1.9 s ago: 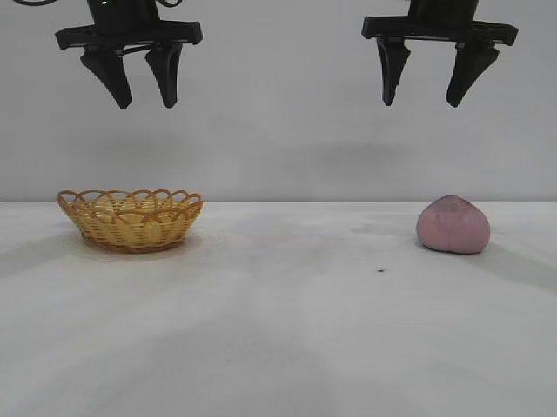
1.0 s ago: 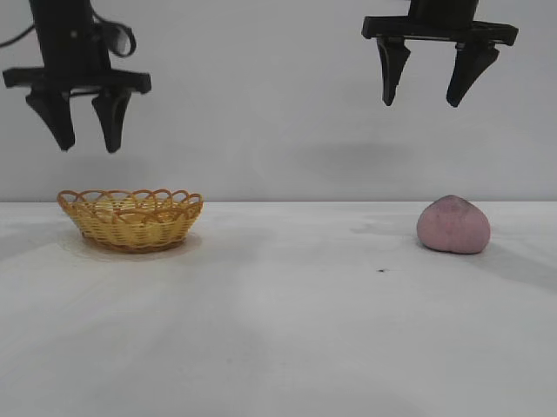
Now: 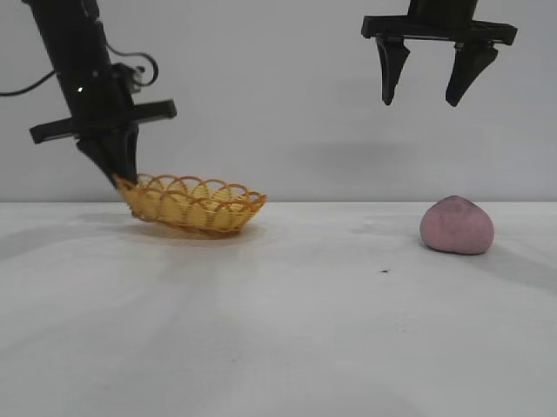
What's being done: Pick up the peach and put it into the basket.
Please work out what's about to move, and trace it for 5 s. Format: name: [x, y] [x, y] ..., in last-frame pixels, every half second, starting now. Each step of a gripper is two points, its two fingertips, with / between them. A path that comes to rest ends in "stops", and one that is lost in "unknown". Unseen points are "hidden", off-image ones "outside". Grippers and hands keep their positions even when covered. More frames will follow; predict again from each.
yellow wicker basket: [191, 205] [257, 218] [270, 244] stops
pink peach: [453, 226] [453, 226] [453, 226] [453, 226] [453, 226] [453, 226] [453, 226] [453, 226] [453, 226] [433, 210] [316, 168]
left gripper: [123, 190]/[133, 185] [160, 224]/[173, 211] [166, 250]/[185, 229] [140, 192]/[195, 162] outside outside outside outside outside outside outside
right gripper: [387, 104]/[453, 106] [394, 105]/[460, 106] [394, 105]/[460, 106] [393, 105]/[458, 106] [392, 114]/[459, 116] [392, 123]/[459, 126] [395, 140]/[463, 142] [402, 143]/[470, 144] [421, 181]/[465, 179] [417, 198]/[437, 192] [303, 151]/[321, 144]

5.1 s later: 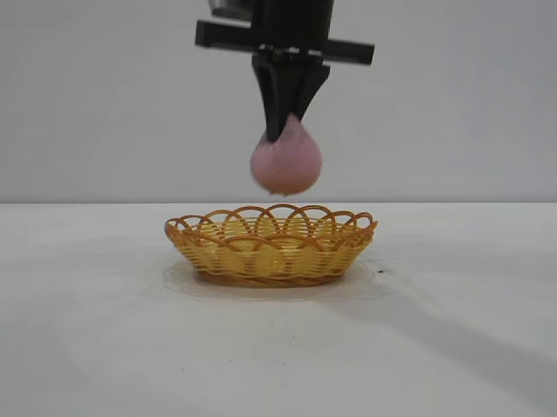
pink peach: [285, 158] [279, 212] [270, 229] stops
right gripper: [272, 141]/[292, 133] [262, 196]/[283, 189] [243, 186]/[308, 182] [391, 150]/[455, 147] [471, 143]/[536, 139] [489, 97]/[554, 97] outside outside outside outside outside

